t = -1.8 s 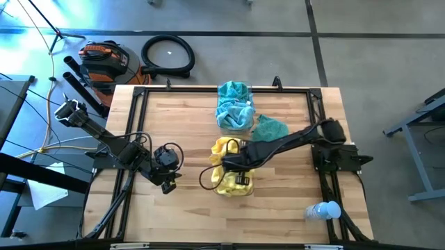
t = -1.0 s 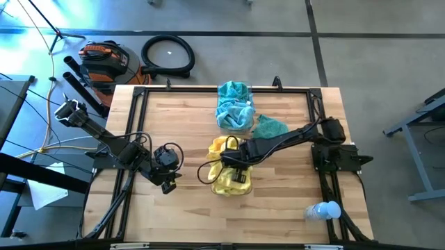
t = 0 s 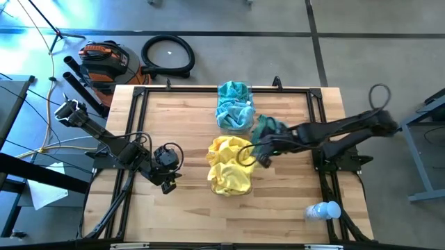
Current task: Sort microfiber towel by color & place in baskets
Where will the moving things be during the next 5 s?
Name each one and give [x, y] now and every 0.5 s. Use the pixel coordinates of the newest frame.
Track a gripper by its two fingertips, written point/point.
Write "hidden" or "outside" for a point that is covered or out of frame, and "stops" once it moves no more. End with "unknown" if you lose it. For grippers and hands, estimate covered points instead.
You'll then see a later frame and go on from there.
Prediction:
teal microfiber towel: [268, 134] [268, 134] [268, 134] [270, 132] [278, 124] [252, 90] [232, 87] [229, 94] [228, 93] stops
robot's left gripper: [180, 170]/[182, 176] [180, 170]/[182, 176] [182, 167]/[183, 173] [184, 154]/[187, 159] [172, 133]/[173, 139] [166, 125]/[167, 131] stops
robot's right gripper: [258, 146]/[258, 146] [273, 135]/[274, 134] [269, 135]/[277, 128] [273, 141]/[277, 138] [289, 132]/[289, 132] [265, 91]/[266, 91] [237, 84]/[237, 84] [233, 100]/[233, 100] [230, 101]/[231, 100] [231, 92]/[238, 90] [235, 107]/[242, 104]

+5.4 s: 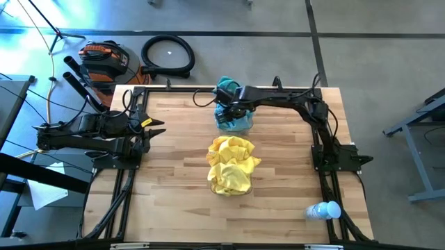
robot's left gripper: [165, 124]/[166, 129] [165, 123]/[166, 129] [165, 123]/[166, 129] [166, 127]/[166, 130] [177, 136]/[177, 136] [174, 138]/[174, 138] [177, 143]/[177, 143] stops
robot's right gripper: [229, 117]/[234, 115] [231, 124]/[235, 123] [233, 115]/[237, 113] [230, 118]/[230, 118] [233, 121]/[233, 121] [238, 120]/[238, 120] [240, 121]/[240, 121] [241, 127]/[241, 127] [253, 143]/[253, 143] [272, 144]/[272, 144] [280, 142]/[280, 142]

